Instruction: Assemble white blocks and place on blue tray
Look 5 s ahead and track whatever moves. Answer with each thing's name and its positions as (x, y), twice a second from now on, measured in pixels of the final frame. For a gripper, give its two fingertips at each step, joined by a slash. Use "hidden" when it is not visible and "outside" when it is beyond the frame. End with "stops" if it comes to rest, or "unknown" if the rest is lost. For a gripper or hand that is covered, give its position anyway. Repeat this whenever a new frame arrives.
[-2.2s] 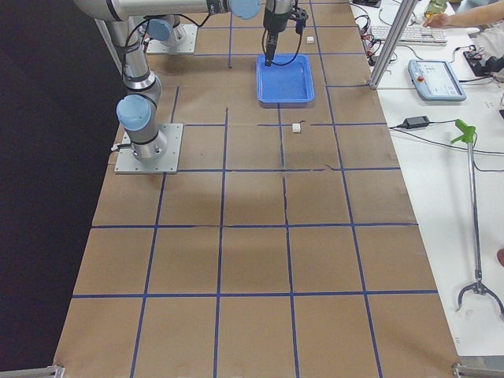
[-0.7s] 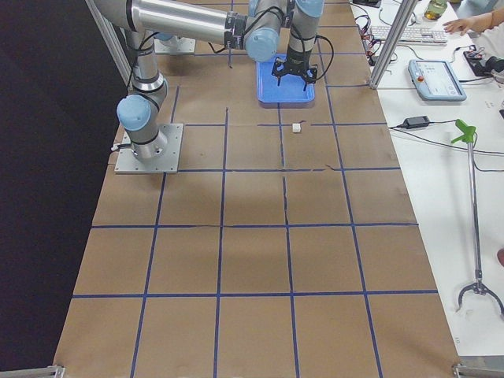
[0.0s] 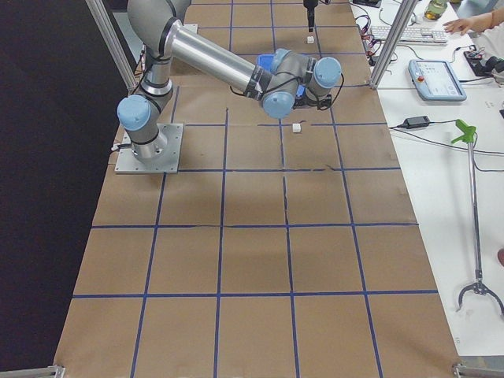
white block: (310, 39) (310, 39) (310, 38) (309, 39) (303, 47) (296, 56) (287, 68) (282, 74) (282, 75) (281, 76) hidden
robot's left gripper: (311, 23)/(311, 33) (311, 33)/(311, 43) (311, 39)/(311, 44) (312, 37)/(312, 42) (308, 46)/(306, 50) (296, 61)/(290, 64) (290, 71)/(283, 72) (286, 77)/(279, 77) (288, 76)/(276, 76) (293, 58)/(275, 59) (289, 22)/(271, 25)
robot's right gripper: (295, 108)/(317, 108) (294, 124)/(314, 124) (290, 128)/(309, 129) (292, 128)/(307, 128) (297, 127)/(305, 127) (300, 117)/(308, 117) (292, 109)/(300, 109) (290, 108)/(298, 108) (290, 108)/(298, 108) (288, 101)/(295, 101) (285, 88)/(293, 88)

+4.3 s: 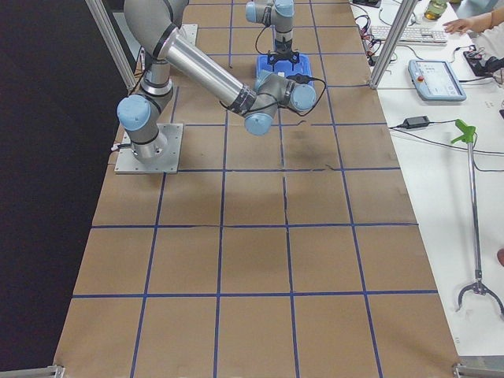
robot's left gripper: (292, 70)/(275, 71) (293, 40)/(275, 40) (283, 8)/(268, 14) outside/(269, 3) outside/(271, 3) outside/(272, 2) outside outside stops
robot's right gripper: (289, 106)/(297, 106) (286, 94)/(293, 94) (284, 83)/(292, 83) (284, 81)/(291, 81) (281, 81)/(288, 82) stops

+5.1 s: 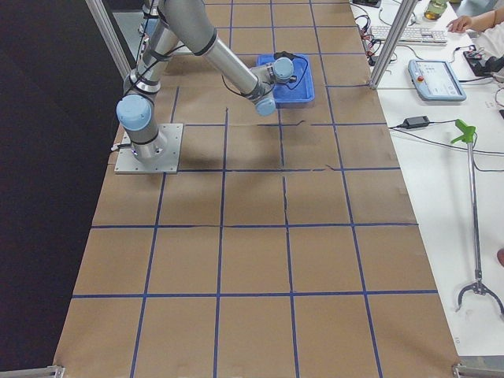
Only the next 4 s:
robot's right gripper: (277, 81)/(285, 82) (277, 81)/(285, 82) (276, 80)/(288, 81) (279, 75)/(297, 77) (287, 66)/(305, 73) (288, 64)/(302, 78) (280, 61)/(286, 77) (271, 51)/(270, 68) (270, 52)/(268, 68)

